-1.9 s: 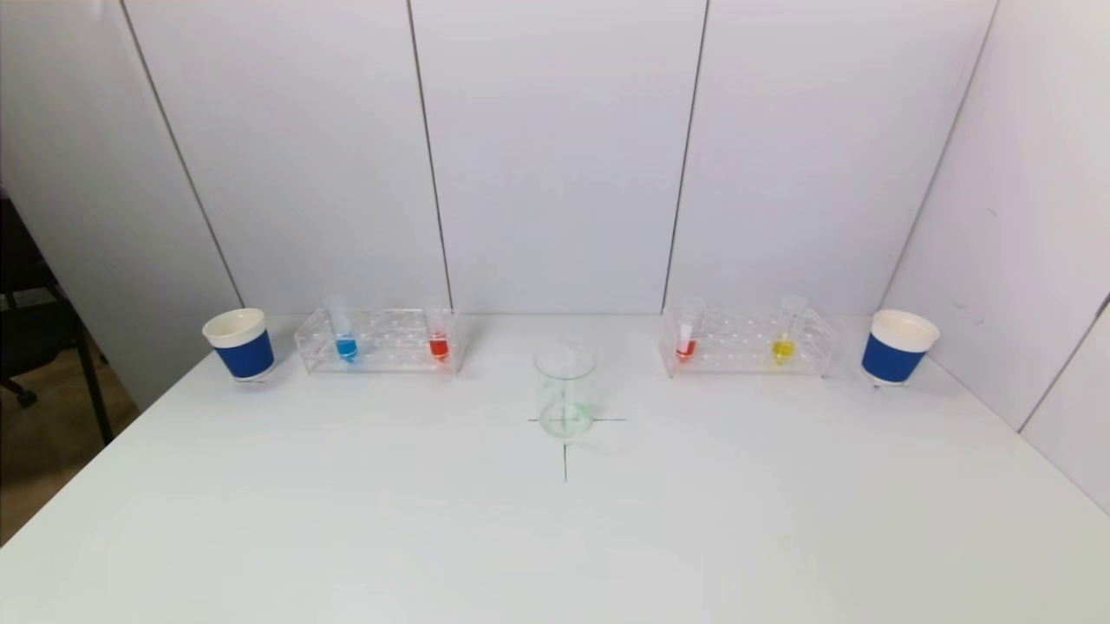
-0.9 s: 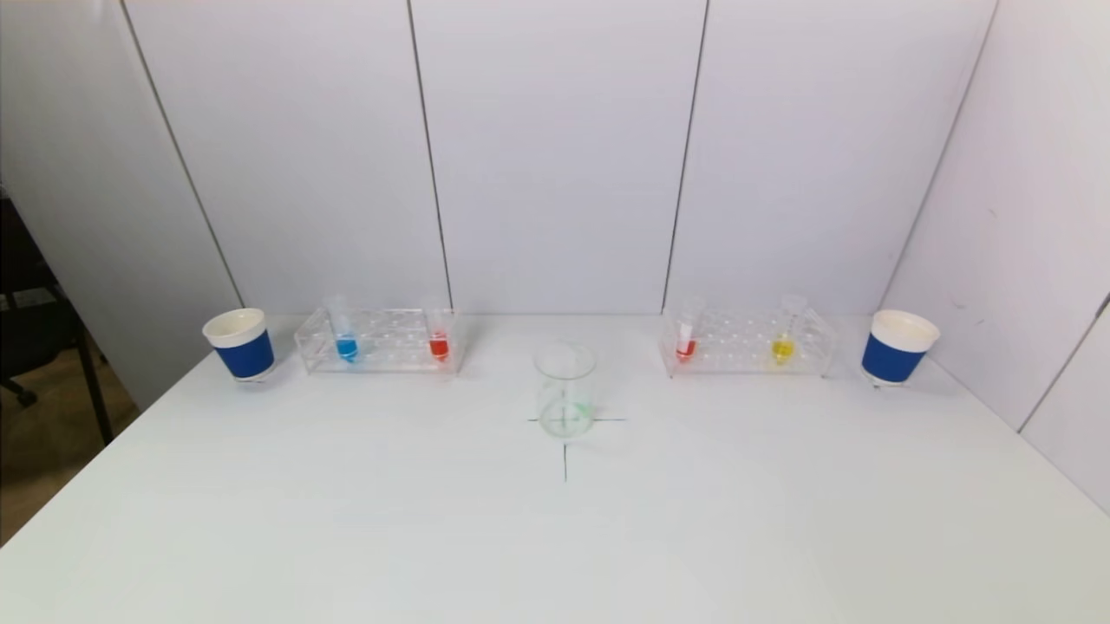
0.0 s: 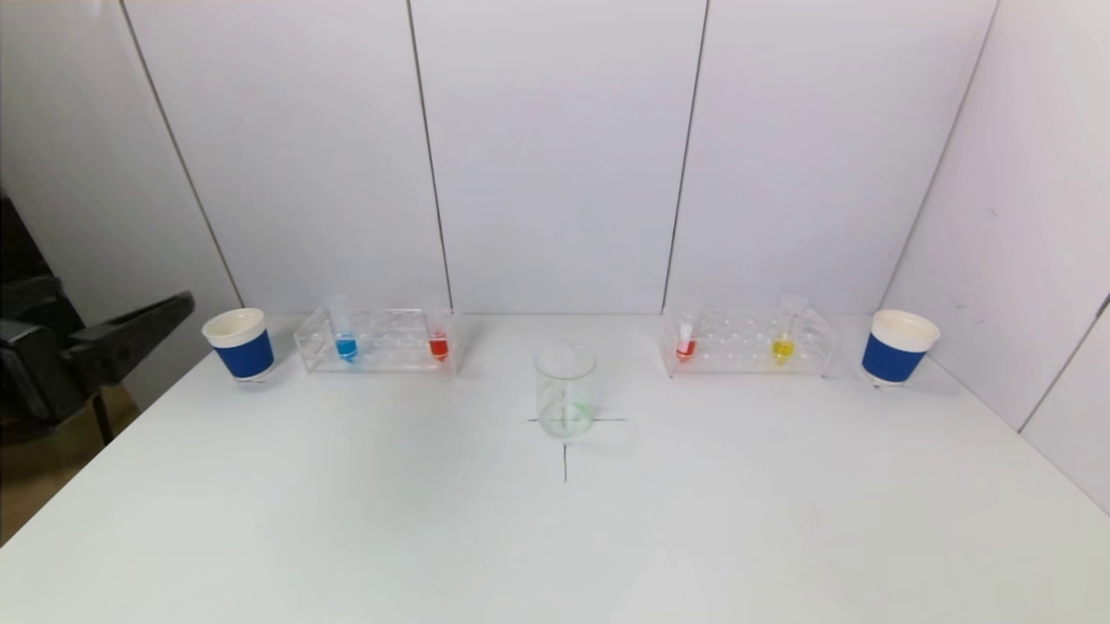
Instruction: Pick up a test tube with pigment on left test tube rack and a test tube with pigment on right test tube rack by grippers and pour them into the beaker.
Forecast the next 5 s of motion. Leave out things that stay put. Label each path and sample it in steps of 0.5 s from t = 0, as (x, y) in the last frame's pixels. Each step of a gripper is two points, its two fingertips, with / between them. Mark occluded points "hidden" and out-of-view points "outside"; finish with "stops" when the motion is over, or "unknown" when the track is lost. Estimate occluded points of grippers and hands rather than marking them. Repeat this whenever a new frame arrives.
robot's left gripper: (43, 282)/(168, 292) (174, 274)/(264, 280) (214, 298)/(290, 303) (250, 310)/(318, 315) (271, 301)/(336, 307) (283, 303)/(345, 309) (290, 308)/(351, 315) (294, 306)/(354, 312) stops

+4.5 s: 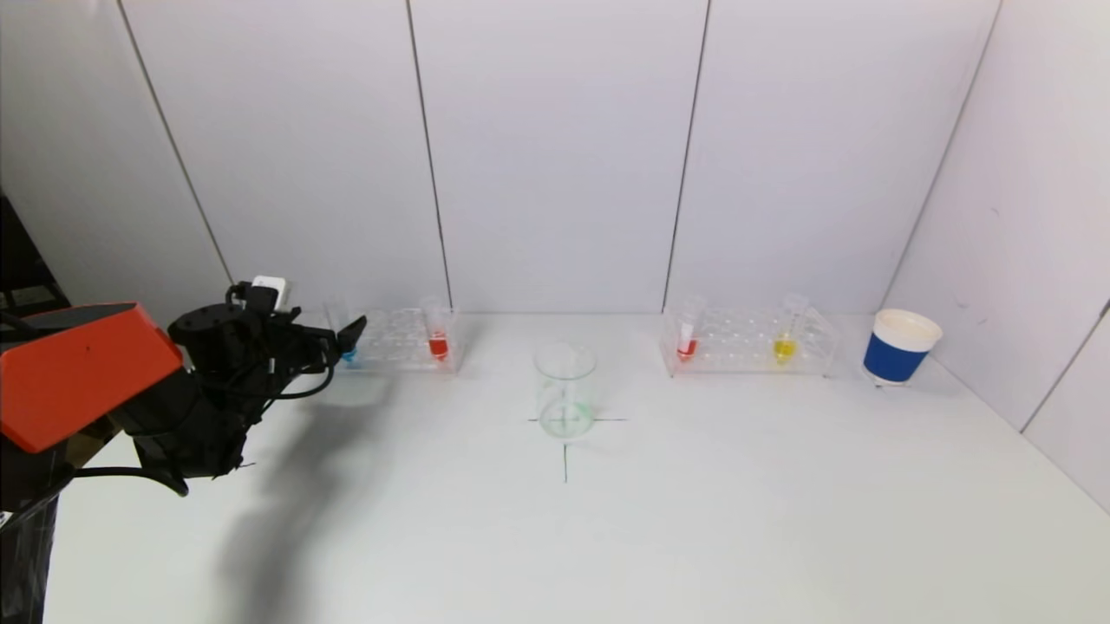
test tube with blue pigment: (343, 331) (343, 331) (343, 331) (343, 331) (343, 331) (343, 331) (343, 331) (342, 330) (340, 328) (332, 308) (316, 264)
robot's left gripper: (296, 306)/(356, 312) (300, 300)/(359, 307) (306, 300)/(365, 307) (307, 300)/(366, 307) (307, 300)/(366, 307) (307, 301)/(366, 308) (313, 302)/(358, 306) (329, 303)/(343, 305) (329, 303)/(342, 304) (321, 284)/(335, 285) (303, 240)/(318, 242)

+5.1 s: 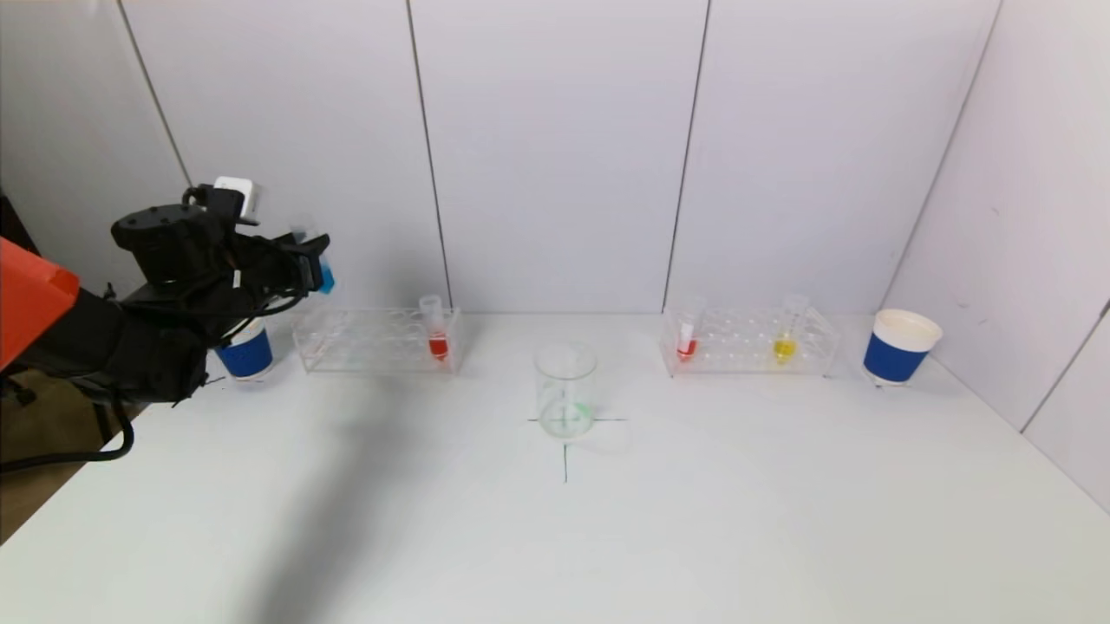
test tube with blue pigment: (314, 258) (336, 175) (406, 173) (480, 205) (529, 243) (548, 264) (553, 274) (555, 279) (557, 284) stops
robot's left gripper: (301, 232)/(317, 234) (313, 143)/(330, 145) (397, 124)/(411, 129) (474, 161)/(484, 171) (537, 211)/(542, 226) (558, 238)/(561, 255) (566, 255)/(567, 273) (566, 261)/(568, 279) (568, 264)/(570, 281) (572, 272)/(572, 289) (571, 275)/(571, 291)

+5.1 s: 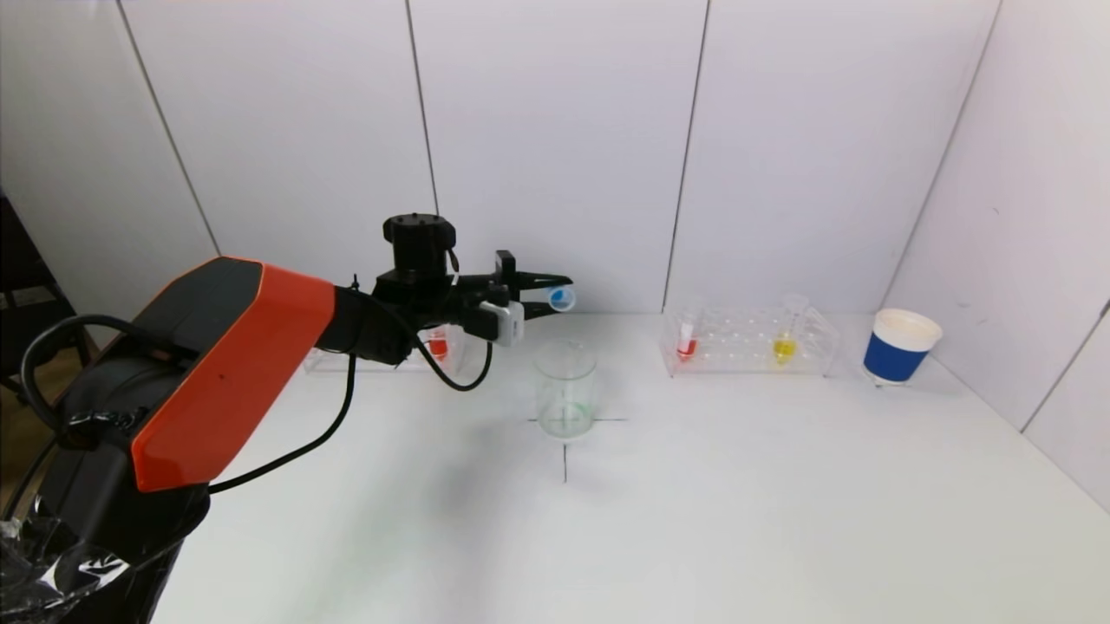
test tube with blue pigment: (557, 291) (555, 291) (555, 290) (555, 288) (555, 283) (554, 279) (552, 276) (539, 271) (521, 260) (495, 224) (453, 182)
robot's left gripper: (570, 276)/(569, 292) (569, 278)/(567, 294) (568, 276)/(566, 290) (569, 276)/(566, 289) (569, 273)/(566, 285) (569, 265)/(566, 278) (568, 267)/(564, 279) (552, 269)/(548, 283) (529, 241)/(527, 257) (500, 194)/(505, 211) (448, 150)/(461, 161)

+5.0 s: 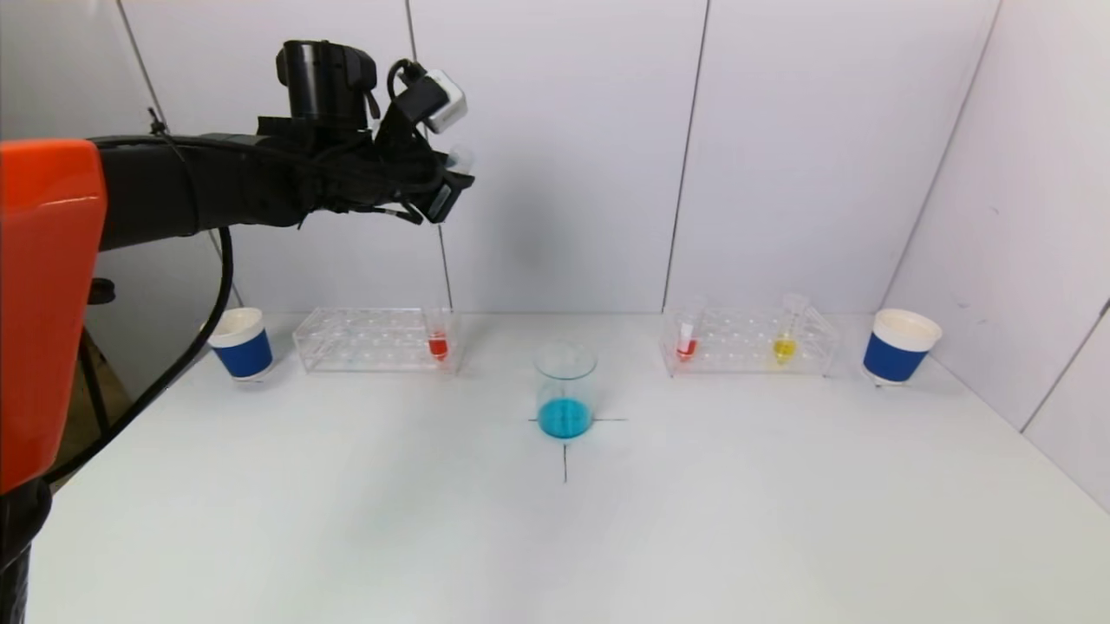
test tube with blue pigment: (453, 182) (384, 167) (296, 166) (226, 181) (216, 218) (221, 260) (228, 299) (237, 322) (241, 328) stops
robot's left gripper: (448, 150)/(461, 161) (378, 128)/(394, 134) (267, 124)/(285, 126) (198, 150)/(218, 149) (172, 191)/(192, 190) (184, 238)/(202, 236) (200, 269)/(217, 267) (210, 290)/(227, 287) (211, 294)/(228, 291) (205, 296)/(234, 292) (182, 296)/(253, 285)

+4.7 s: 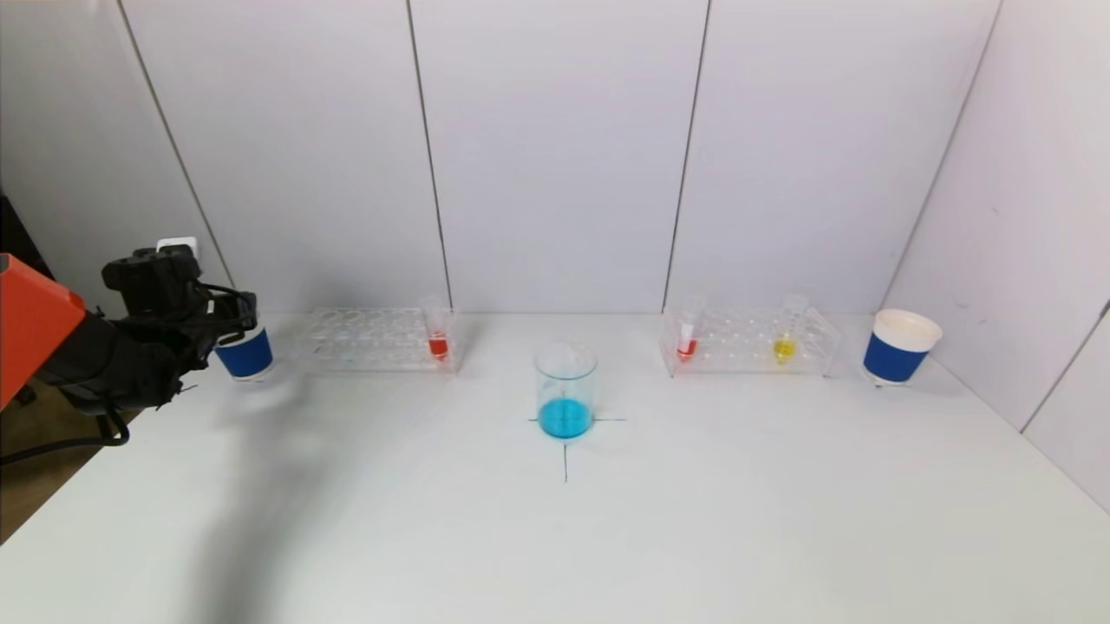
robot's left gripper: (193, 298)/(245, 290) (176, 284)/(251, 273) (200, 218)/(283, 213) (168, 222)/(274, 230) outside/(87, 311) outside outside outside/(66, 615) outside outside outside

